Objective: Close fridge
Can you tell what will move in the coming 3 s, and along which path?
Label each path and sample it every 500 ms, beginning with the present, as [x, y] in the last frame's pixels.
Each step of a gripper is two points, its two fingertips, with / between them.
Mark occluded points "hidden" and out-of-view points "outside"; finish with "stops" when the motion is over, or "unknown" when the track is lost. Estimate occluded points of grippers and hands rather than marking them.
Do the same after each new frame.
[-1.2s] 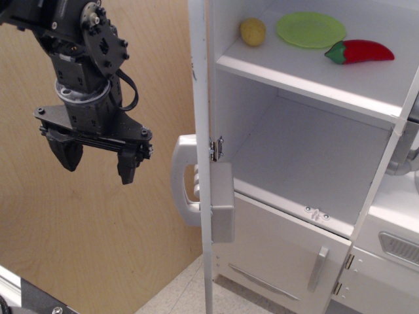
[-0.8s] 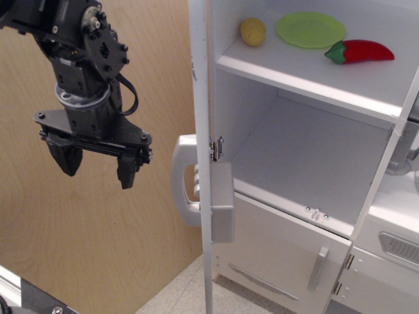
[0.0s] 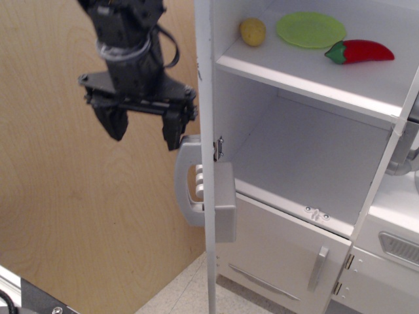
white fridge door: [208, 144] [240, 138] [262, 130] [280, 126] [296, 120] [304, 115] [307, 111]
black robot gripper: [118, 140]/[173, 150] [153, 102]/[213, 111] [177, 64]/[239, 72] [200, 45]/[260, 51] [219, 40]/[276, 45] [234, 37]/[288, 43] [244, 29]/[297, 34]

